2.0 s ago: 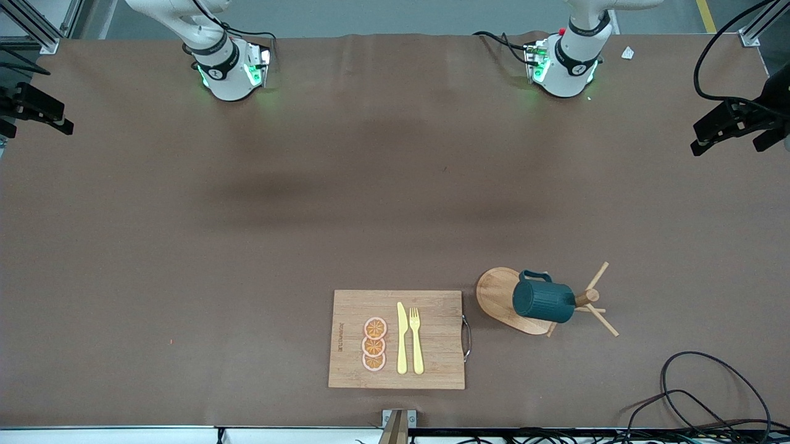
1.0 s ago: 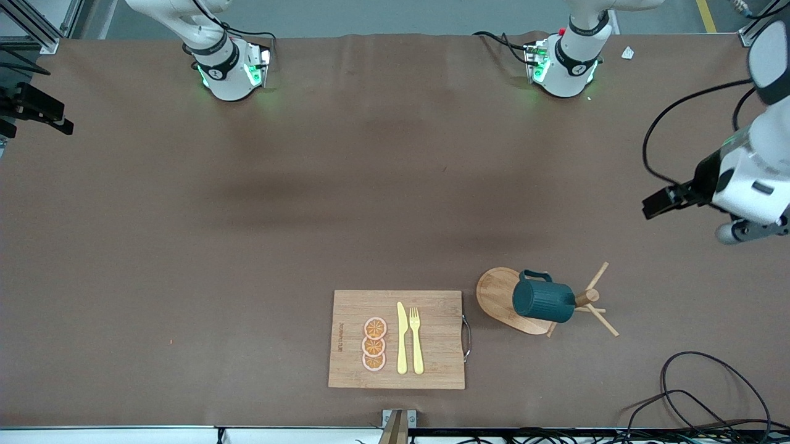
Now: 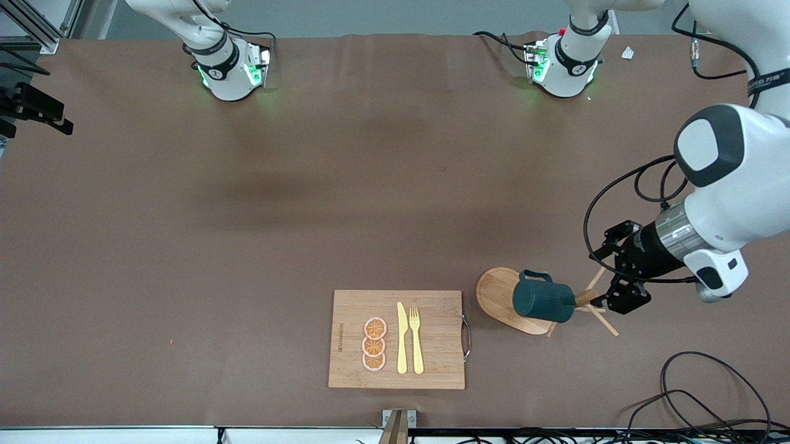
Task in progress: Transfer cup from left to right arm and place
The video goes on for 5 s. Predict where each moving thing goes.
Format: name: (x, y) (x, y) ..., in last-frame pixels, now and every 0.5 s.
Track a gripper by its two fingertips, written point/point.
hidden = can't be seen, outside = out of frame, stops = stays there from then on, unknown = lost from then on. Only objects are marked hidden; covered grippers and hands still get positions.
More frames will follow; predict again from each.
dark teal mug: (544, 298) (544, 298) (544, 298) (544, 298) (544, 298) (543, 301) (527, 299) (491, 282) (453, 255) (404, 223) (362, 204)
robot's left gripper: (595, 303)/(593, 261) (568, 315)/(564, 273) (553, 320)/(550, 279) (547, 324)/(544, 283) (543, 327)/(539, 287) (537, 325)/(534, 290) (521, 322)/(519, 287) (498, 311)/(496, 274) (438, 269)/(449, 238) (377, 226)/(402, 206) (336, 203)/(369, 195)

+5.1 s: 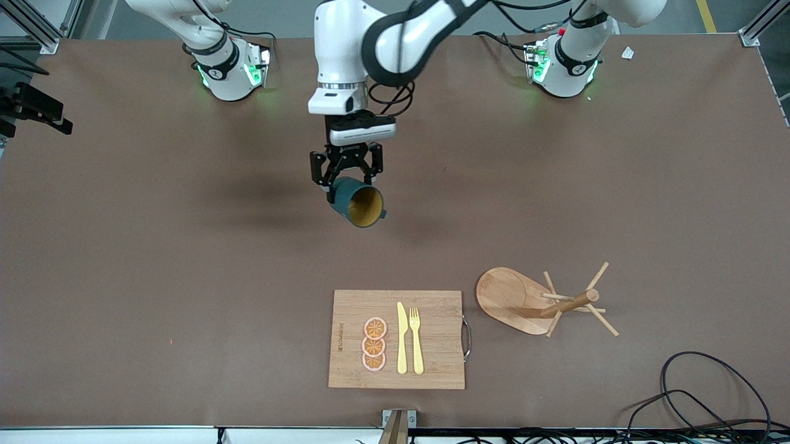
dark teal mug: (358, 202) (354, 209) (361, 218) (366, 222) stops
robot's left gripper: (332, 202)/(366, 195) (334, 211)/(365, 208) (346, 222)/(375, 220) (354, 227)/(382, 226) (354, 225)/(381, 224) (353, 222)/(381, 221) (353, 221)/(384, 219) (349, 202)/(379, 194) (351, 195)/(383, 181) (393, 210)/(434, 197) (482, 229)/(527, 219)
robot's right gripper: (16, 132)/(69, 130) (16, 132)/(69, 130) (19, 135)/(72, 132) (30, 155)/(80, 154) (31, 179)/(78, 180) (34, 193)/(79, 197) (69, 191)/(109, 207) (113, 194)/(146, 220) (169, 192)/(194, 225) (228, 190)/(242, 226) (321, 180)/(321, 216)

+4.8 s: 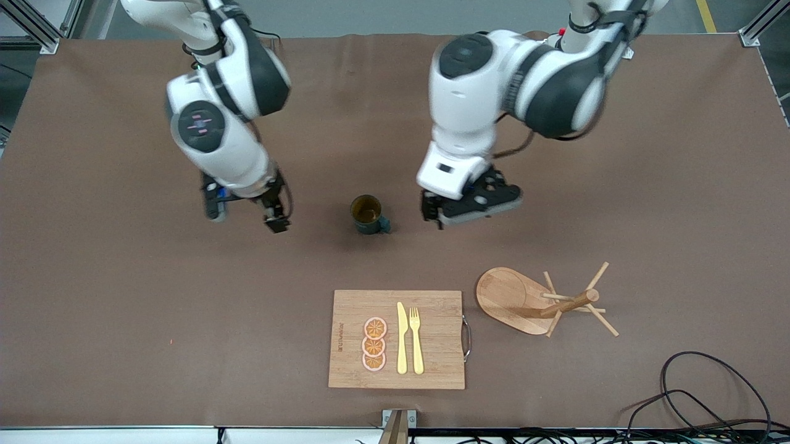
dark teal mug: (368, 216) (368, 216) (368, 216) (368, 217) (367, 225) (351, 233) (296, 235) (245, 229) (200, 228) (180, 237) (184, 232)
robot's left gripper: (439, 225)/(482, 214) (531, 220)/(578, 212) (619, 194)/(671, 194) (699, 176)/(754, 178) (718, 157)/(774, 157) (695, 160)/(746, 156) (678, 156)/(732, 151) (692, 151)/(746, 144) (696, 154)/(750, 149) (671, 170)/(723, 169) (673, 171)/(725, 169)
robot's right gripper: (277, 186)/(284, 223) (353, 179)/(350, 212) (367, 183)/(360, 213) (373, 200)/(369, 216) (372, 210)/(372, 212) (350, 219)/(350, 220) (283, 222)/(284, 224) (224, 227)/(226, 227) (179, 234)/(181, 233) (161, 248)/(163, 246) (162, 248)/(162, 246)

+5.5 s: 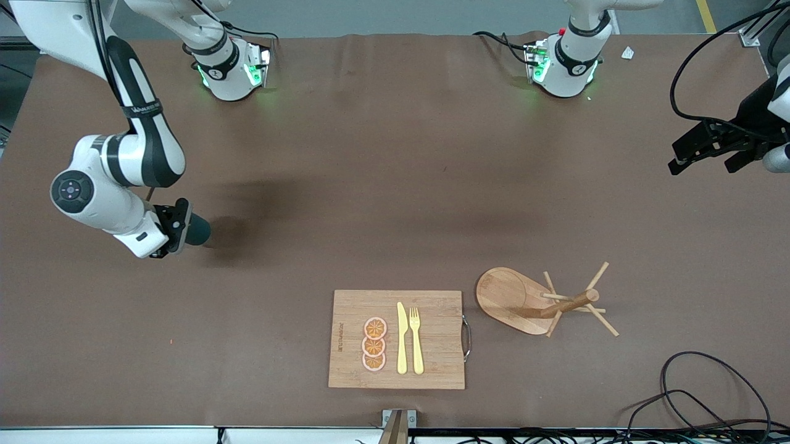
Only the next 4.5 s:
robot's right gripper: (178, 240)/(178, 239) (185, 239)/(186, 237) (179, 247)/(185, 224) (146, 232)/(166, 200) (102, 210)/(142, 189) (55, 192)/(103, 189) (23, 185)/(73, 185) (32, 175)/(81, 174) (22, 151)/(73, 150) (20, 136)/(71, 135)

